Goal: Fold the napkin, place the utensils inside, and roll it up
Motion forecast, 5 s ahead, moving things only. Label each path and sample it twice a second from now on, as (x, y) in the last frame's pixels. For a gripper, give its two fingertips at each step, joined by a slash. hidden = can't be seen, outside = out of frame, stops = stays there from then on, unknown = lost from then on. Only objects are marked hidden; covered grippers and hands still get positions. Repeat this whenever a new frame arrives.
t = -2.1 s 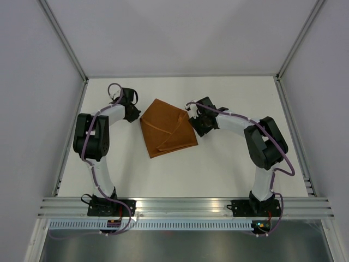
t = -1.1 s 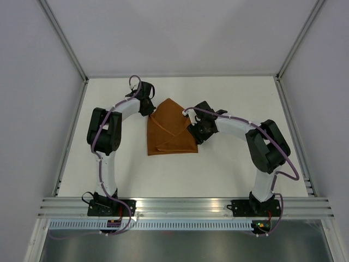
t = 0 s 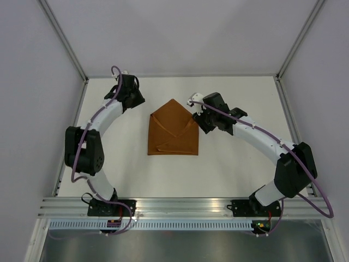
brown cloth napkin: (173, 130) (173, 130) (173, 130) (173, 130) (173, 130) (173, 130) (175, 132) (182, 136) (186, 139) stops
robot's left gripper: (140, 102)/(144, 100) (132, 102)/(140, 99) (125, 103)/(135, 100) (126, 105)/(137, 102) (130, 108)/(141, 106) (133, 113)/(143, 111) (137, 118)/(146, 117) (147, 130)/(156, 132) (163, 142)/(173, 149) (176, 153)/(183, 165) (179, 150)/(185, 164)
robot's right gripper: (201, 127)/(207, 121) (187, 144)/(190, 134) (179, 151)/(180, 142) (176, 155)/(176, 146) (173, 152)/(173, 146) (173, 151)/(173, 149) (175, 152)/(175, 150) (183, 158)/(184, 156) (186, 160)/(187, 159) stops

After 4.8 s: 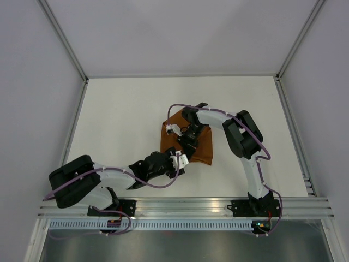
brown cloth napkin: (186, 139) (187, 139) (189, 139) (189, 139) (190, 138) (192, 137) (194, 136) (194, 138) (193, 140) (191, 140) (190, 140)
robot's left gripper: (178, 153)/(184, 166) (184, 150)/(188, 164) (185, 155)/(188, 162) (190, 161)/(190, 161) (191, 159)/(191, 159) (193, 157)/(193, 157) (195, 156)/(195, 156) (194, 160)/(194, 160) (193, 161)/(193, 161) stops
robot's right gripper: (187, 160)/(187, 159) (188, 160)/(188, 159) (190, 161)/(190, 160) (192, 160)/(192, 160) (193, 158)/(194, 155) (200, 142)/(202, 138) (208, 142)/(211, 136) (205, 157)/(207, 149) (198, 167)/(197, 156) (196, 163)/(195, 154) (194, 161)/(194, 158)

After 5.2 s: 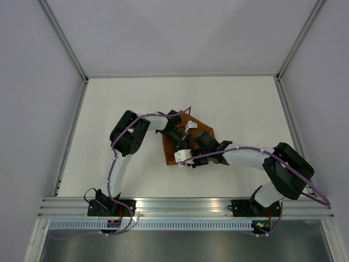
brown cloth napkin: (189, 140) (190, 140) (195, 142) (202, 146) (203, 147) (204, 147) (205, 147) (206, 146) (208, 146) (207, 149) (206, 149)
robot's left gripper: (190, 160)/(191, 160) (181, 141)/(183, 142) (172, 131)/(175, 132) (184, 146)/(188, 151) (197, 162)/(200, 172) (201, 161)/(203, 169) (205, 167)/(205, 168) stops
robot's right gripper: (194, 161)/(193, 159) (194, 160)/(194, 158) (199, 161)/(199, 160) (205, 167)/(205, 167) (205, 168)/(205, 167) (205, 167)/(205, 167) (207, 167)/(207, 167) (207, 155)/(207, 152) (215, 147)/(217, 142) (216, 154)/(218, 147) (212, 166)/(212, 157)

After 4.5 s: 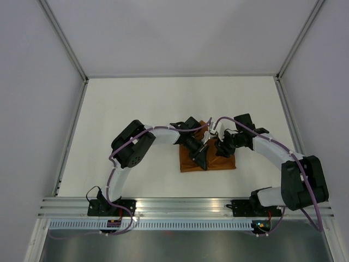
brown cloth napkin: (207, 148) (206, 149) (206, 149) (206, 149) (205, 147) (205, 146) (205, 148) (208, 154) (210, 156) stops
robot's left gripper: (205, 169)/(206, 169) (205, 168)/(206, 169) (205, 168)/(205, 168) (205, 168)/(205, 168) (203, 165)/(204, 165) (192, 143)/(194, 145) (186, 146)/(189, 149) (199, 158)/(202, 167) (205, 165)/(206, 175) (209, 172)/(209, 174) (210, 170)/(210, 172)
robot's right gripper: (216, 154)/(218, 147) (212, 165)/(212, 156) (210, 172)/(210, 162) (207, 170)/(207, 163) (206, 167)/(205, 165) (205, 165)/(205, 163) (205, 166)/(205, 165) (208, 173)/(208, 172) (209, 174)/(209, 174) (210, 174)/(210, 174) (212, 170)/(212, 167)

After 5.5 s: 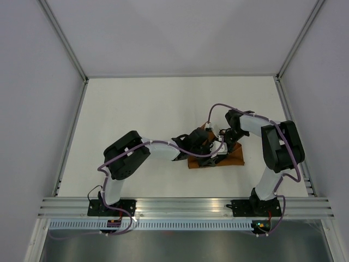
brown cloth napkin: (214, 150) (212, 149) (207, 149) (204, 150) (202, 151) (200, 150) (197, 148) (197, 148) (198, 150) (200, 153) (202, 154)
robot's left gripper: (214, 164)/(214, 165) (210, 164)/(210, 165) (206, 164)/(207, 165) (204, 164)/(205, 165) (203, 166)/(203, 166) (200, 163)/(202, 164) (192, 146)/(195, 147) (176, 133)/(181, 135) (185, 145)/(190, 151) (196, 161)/(200, 171) (200, 160)/(202, 169)
robot's right gripper: (216, 162)/(218, 157) (219, 147)/(221, 141) (221, 153)/(223, 144) (210, 168)/(210, 157) (207, 168)/(207, 159) (204, 165)/(204, 163) (201, 163)/(201, 161) (201, 161)/(201, 160) (201, 165)/(201, 164) (202, 168)/(203, 167) (204, 169)/(204, 168)

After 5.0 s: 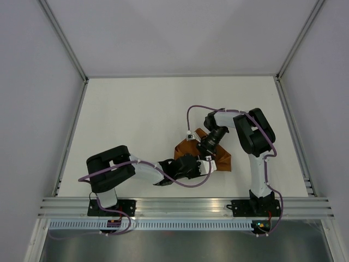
robot's left gripper: (201, 162)/(202, 168) (205, 167)/(205, 169) (205, 167)/(206, 169) (206, 165)/(206, 167) (205, 164)/(205, 165) (203, 164)/(203, 165) (203, 165)/(203, 165) (202, 166)/(202, 167) (200, 162)/(201, 163) (190, 144)/(192, 147) (181, 140)/(185, 144)
robot's right gripper: (204, 169)/(204, 168) (206, 170)/(206, 168) (206, 157)/(207, 154) (215, 137)/(217, 133) (216, 157)/(218, 148) (209, 167)/(209, 155) (205, 170)/(205, 158) (204, 166)/(204, 162) (203, 165)/(203, 163) (203, 164)/(203, 162) (203, 161)/(202, 160)

